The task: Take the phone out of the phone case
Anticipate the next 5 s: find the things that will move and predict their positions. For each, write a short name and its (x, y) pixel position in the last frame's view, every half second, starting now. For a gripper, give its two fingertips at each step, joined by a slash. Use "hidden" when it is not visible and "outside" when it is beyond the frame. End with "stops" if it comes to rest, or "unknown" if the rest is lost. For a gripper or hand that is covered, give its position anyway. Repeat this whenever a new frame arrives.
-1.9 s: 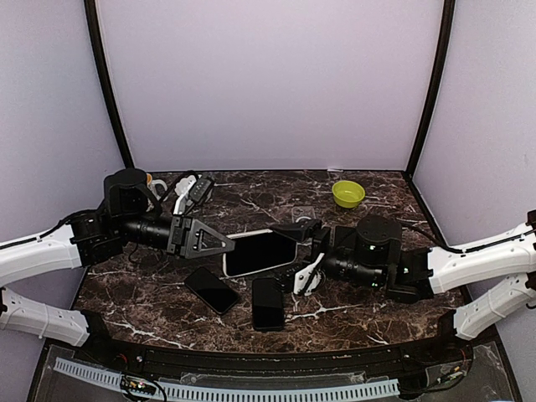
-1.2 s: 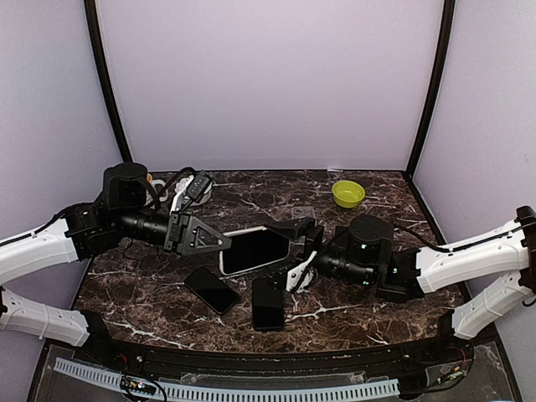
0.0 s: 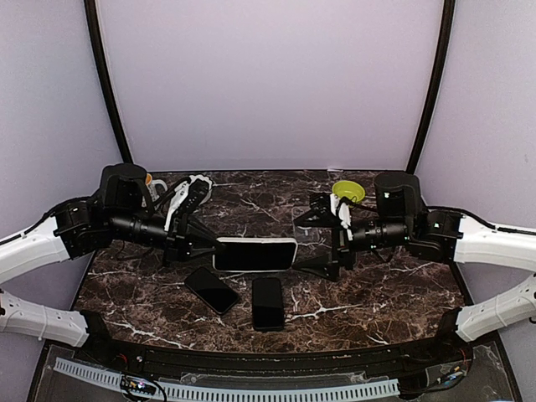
black-screen phone with silver edge: (255, 255) (255, 254) (256, 253) (261, 252) (269, 253) (268, 269) (266, 277) (263, 282) (268, 292) (268, 295) (277, 290)
white phone case: (255, 255) (255, 253) (256, 251) (261, 250) (269, 252) (268, 268) (266, 277) (263, 280) (268, 290) (268, 293) (277, 288)
robot's left gripper: (223, 244)/(223, 248) (220, 245)/(220, 249) (222, 242)/(221, 246) (221, 243)/(221, 248) (214, 243)/(205, 278) (228, 264)/(218, 293) (235, 276)/(228, 293) (233, 283)/(229, 293) (233, 289)/(229, 297) (241, 288)/(231, 305) (222, 265)/(206, 302)
robot's right gripper: (294, 267)/(296, 223) (285, 263)/(283, 244) (278, 262)/(277, 243) (278, 257)/(278, 252) (294, 254)/(293, 249) (294, 273)/(293, 267) (292, 274)/(290, 269) (289, 278)/(288, 273) (290, 287)/(289, 282) (290, 290)/(288, 285) (301, 287)/(301, 281)

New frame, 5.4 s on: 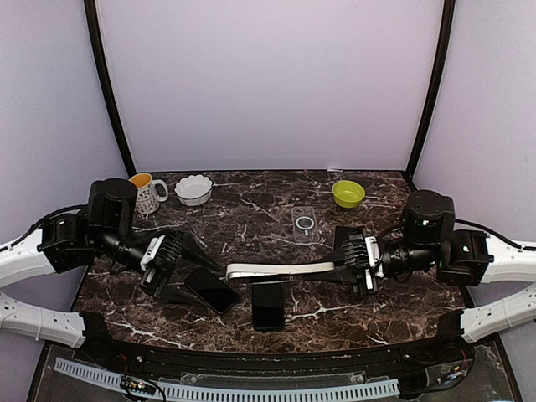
black-screen phone with silver edge: (281, 274) (271, 284) (266, 286) (267, 288) (271, 294) (267, 294) (263, 294) (262, 298) (265, 303) (270, 307) (273, 259)
white phone case: (281, 271) (271, 280) (266, 281) (267, 284) (271, 289) (267, 290) (263, 291) (262, 295) (264, 299) (268, 301) (272, 255)
robot's left gripper: (220, 270)/(206, 305) (224, 269)/(209, 300) (227, 278)/(210, 304) (228, 283)/(214, 304) (232, 279)/(214, 310) (228, 284)/(208, 314) (228, 288)/(210, 313) (229, 298)/(213, 317) (225, 288)/(213, 303) (233, 270)/(219, 293) (206, 247)/(201, 271)
robot's right gripper: (304, 276)/(303, 270) (297, 282)/(295, 276) (292, 285)/(290, 279) (290, 292)/(287, 285) (296, 294)/(293, 287) (292, 288)/(290, 282) (287, 293)/(284, 287) (287, 299)/(284, 293) (286, 298)/(284, 292) (293, 307)/(291, 302) (297, 265)/(298, 260)

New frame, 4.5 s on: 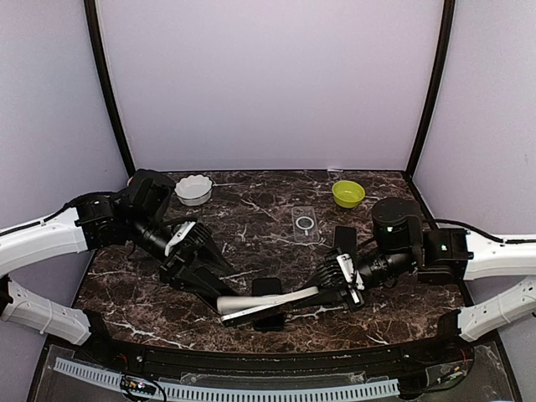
black-screen phone with silver edge: (271, 307) (273, 259) (279, 250) (275, 263) (271, 265) (268, 265) (265, 267) (257, 263) (254, 264) (259, 274) (270, 282)
white phone case: (268, 301) (272, 255) (279, 247) (275, 260) (271, 261) (268, 261) (265, 261) (258, 255) (254, 258) (259, 269) (272, 278)
robot's left gripper: (233, 270)/(219, 293) (206, 247)/(201, 271) (212, 250)/(208, 272) (217, 256)/(210, 281) (215, 259)/(207, 283) (216, 261)/(208, 285) (218, 259)/(211, 284) (226, 260)/(223, 276) (228, 254)/(227, 259) (236, 268)/(235, 273) (256, 280)/(254, 285)
robot's right gripper: (293, 307)/(291, 302) (297, 265)/(298, 260) (299, 258)/(300, 252) (295, 270)/(295, 264) (292, 272)/(292, 266) (290, 272)/(290, 265) (288, 277)/(288, 271) (277, 273)/(277, 267) (272, 269)/(273, 260) (290, 276)/(305, 237) (283, 265)/(301, 236)

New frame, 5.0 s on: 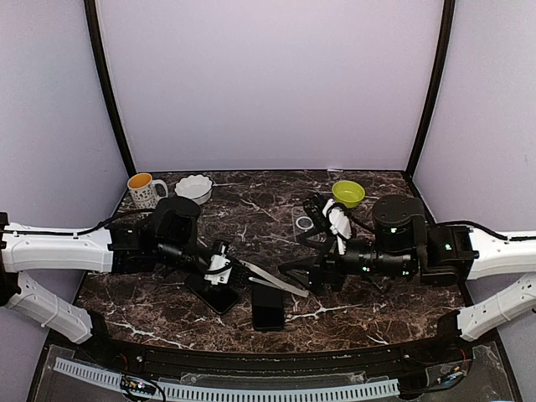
robot's right gripper: (280, 268)/(298, 239) (261, 275)/(278, 251) (255, 274)/(268, 254) (257, 277)/(265, 262) (257, 285)/(273, 259) (253, 266)/(269, 244) (249, 263)/(264, 244) (250, 257)/(264, 241) (257, 263)/(267, 248) (261, 269)/(269, 256) (269, 271)/(276, 262)

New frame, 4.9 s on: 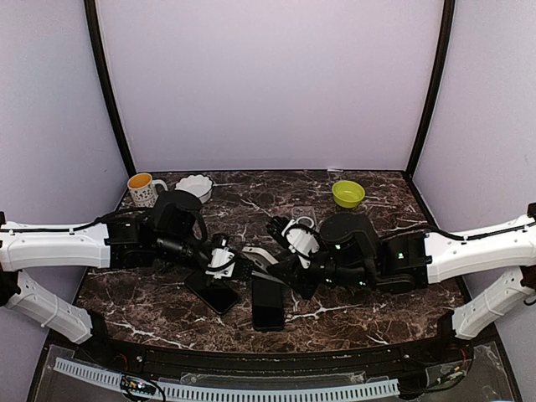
black-screen phone with silver edge: (273, 280) (274, 281) (272, 280) (251, 266) (241, 269) (233, 271) (235, 272) (240, 273) (254, 265) (262, 261) (266, 260)
white phone case: (275, 270) (277, 269) (281, 267) (298, 264) (346, 253) (380, 247) (376, 250) (374, 253) (374, 255) hidden hidden
robot's left gripper: (258, 270)/(257, 274) (258, 270)/(257, 274) (257, 271)/(256, 275) (238, 260)/(238, 265) (224, 265)/(223, 269) (219, 268)/(219, 272) (220, 268)/(219, 273) (225, 273)/(224, 278) (241, 263)/(241, 267) (246, 236)/(247, 239) (252, 250)/(252, 252)
robot's right gripper: (268, 271)/(275, 261) (276, 274)/(281, 267) (284, 269)/(288, 265) (301, 261)/(304, 258) (360, 224)/(363, 224) (385, 243)/(388, 244) (379, 243)/(382, 244) (376, 238)/(392, 246) (359, 220)/(382, 225) (344, 265)/(346, 240) (302, 281)/(305, 254)

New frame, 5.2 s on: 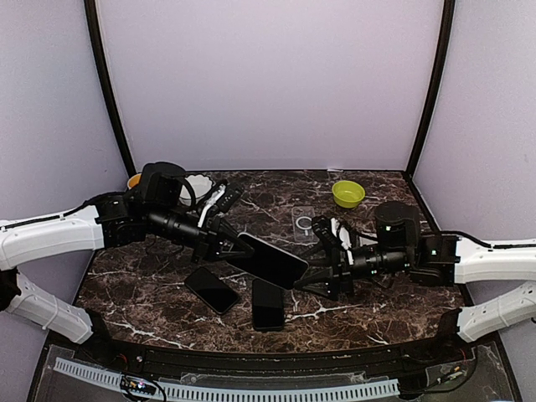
black-screen phone with silver edge: (267, 260) (263, 265) (265, 262) (275, 243) (269, 229) stops
robot's left gripper: (252, 250)/(252, 252) (251, 254)/(251, 257) (232, 232)/(236, 262) (176, 233)/(204, 250) (153, 233)/(184, 248) (142, 230)/(172, 243) (145, 233)/(175, 246) (145, 233)/(175, 246) (145, 233)/(175, 246) (142, 232)/(172, 245) (139, 230)/(168, 243)
robot's right gripper: (295, 286)/(297, 262) (288, 277)/(288, 274) (284, 268)/(285, 267) (281, 247)/(283, 247) (272, 235)/(274, 235) (270, 232)/(272, 232) (273, 231)/(279, 233) (275, 229)/(285, 232) (266, 237)/(297, 240) (263, 287)/(299, 284) (280, 312)/(300, 310)

